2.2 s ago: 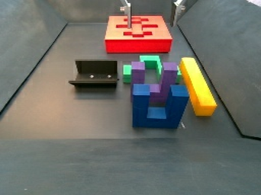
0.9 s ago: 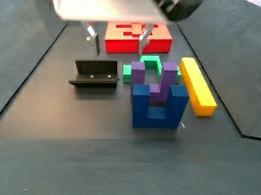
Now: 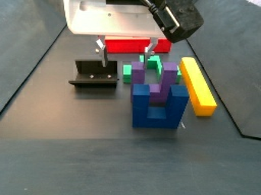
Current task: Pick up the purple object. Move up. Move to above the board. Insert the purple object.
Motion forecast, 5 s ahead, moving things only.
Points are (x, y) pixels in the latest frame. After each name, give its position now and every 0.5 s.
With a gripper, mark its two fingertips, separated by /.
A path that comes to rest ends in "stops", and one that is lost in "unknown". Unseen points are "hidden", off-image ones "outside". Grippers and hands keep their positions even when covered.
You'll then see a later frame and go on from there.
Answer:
purple U-shaped block: (153, 83) (153, 83) (153, 83) (153, 83) (152, 83) (150, 82) (153, 82) (154, 74) (155, 66) (160, 27) (163, 3)
gripper: (106, 64)/(142, 66) (108, 57)/(145, 60) (111, 65)/(147, 67) (113, 73)/(148, 75) (116, 77)/(150, 78) (126, 77)/(141, 77) (128, 78)/(143, 78) (128, 77)/(143, 77) (127, 61)/(144, 61) (126, 6)/(148, 7) outside

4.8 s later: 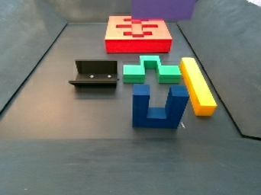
purple U-shaped block: (163, 3) hidden hidden hidden hidden hidden hidden (142, 0) (137, 2) (135, 6) (136, 8)
gripper: outside outside outside outside outside outside outside outside outside outside (121, 0)/(130, 0)

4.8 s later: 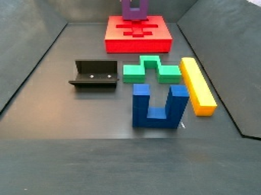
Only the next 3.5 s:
purple U-shaped block: (135, 7) (137, 9) (136, 9) (136, 9) (136, 9) (136, 9) (137, 11) (136, 16)
gripper: outside (122, 1)/(132, 1) (122, 3)/(131, 3) (123, 3)/(132, 3) (122, 1)/(131, 2) (121, 2)/(131, 2) (123, 4)/(132, 4) (122, 13)/(131, 13)

